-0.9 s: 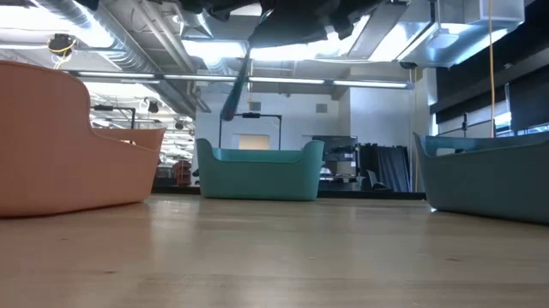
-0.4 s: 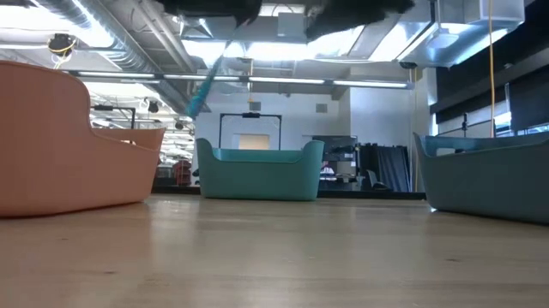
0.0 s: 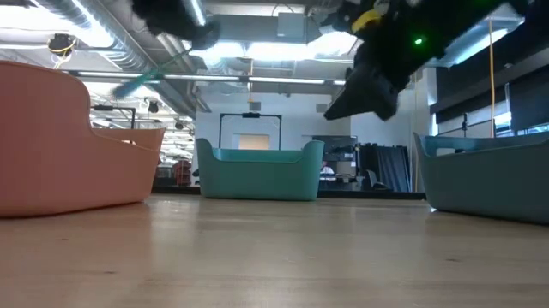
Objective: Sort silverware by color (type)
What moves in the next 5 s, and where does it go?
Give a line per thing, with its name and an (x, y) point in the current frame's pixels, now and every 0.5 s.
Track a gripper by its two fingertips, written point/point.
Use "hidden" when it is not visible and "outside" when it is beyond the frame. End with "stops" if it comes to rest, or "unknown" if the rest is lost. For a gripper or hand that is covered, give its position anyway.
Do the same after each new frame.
teal plastic spoon: (166, 62) (122, 99) hidden hidden hidden hidden hidden hidden hidden hidden hidden
robot's left gripper: (208, 42)/(208, 42) (132, 97)/(132, 97) (75, 149)/(76, 149) (42, 147)/(47, 149) (119, 91)/(121, 89) (192, 63)/(188, 58) (182, 49)/(181, 47) (159, 61)/(159, 61) (149, 74)/(149, 74) (133, 66)/(133, 66) (133, 68)/(133, 68)
robot's right gripper: (327, 115)/(332, 106) (326, 149)/(331, 140) (331, 172)/(335, 164) (328, 173)/(332, 166) (323, 161)/(326, 154) (331, 85)/(328, 90) (394, 43)/(393, 43) (420, 42)/(420, 42) (422, 55)/(422, 55) (422, 60)/(422, 60) (432, 61)/(432, 61)

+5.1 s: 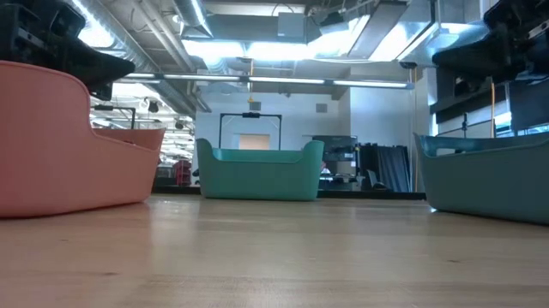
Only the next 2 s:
robot's right gripper: (435, 58)/(435, 58) (458, 53)/(458, 53) (456, 74)/(456, 74) stops

